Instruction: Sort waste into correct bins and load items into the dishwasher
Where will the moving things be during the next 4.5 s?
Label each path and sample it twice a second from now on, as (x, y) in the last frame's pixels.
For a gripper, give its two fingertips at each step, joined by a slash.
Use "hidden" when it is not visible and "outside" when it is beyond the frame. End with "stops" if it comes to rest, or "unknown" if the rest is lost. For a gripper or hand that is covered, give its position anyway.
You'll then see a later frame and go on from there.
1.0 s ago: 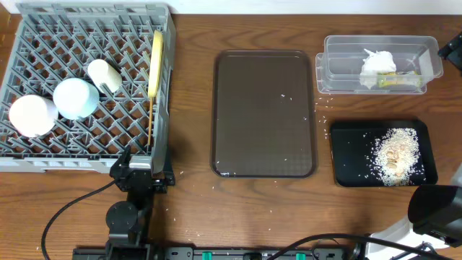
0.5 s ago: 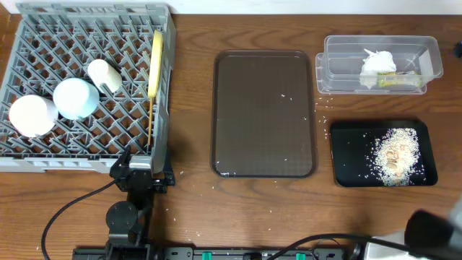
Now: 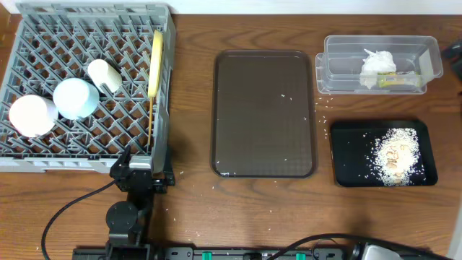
right gripper: outside (396, 98)/(432, 116) (379, 134)/(415, 147) (362, 143)/(399, 148) (341, 146)/(381, 145) (330, 151)/(372, 143) stops

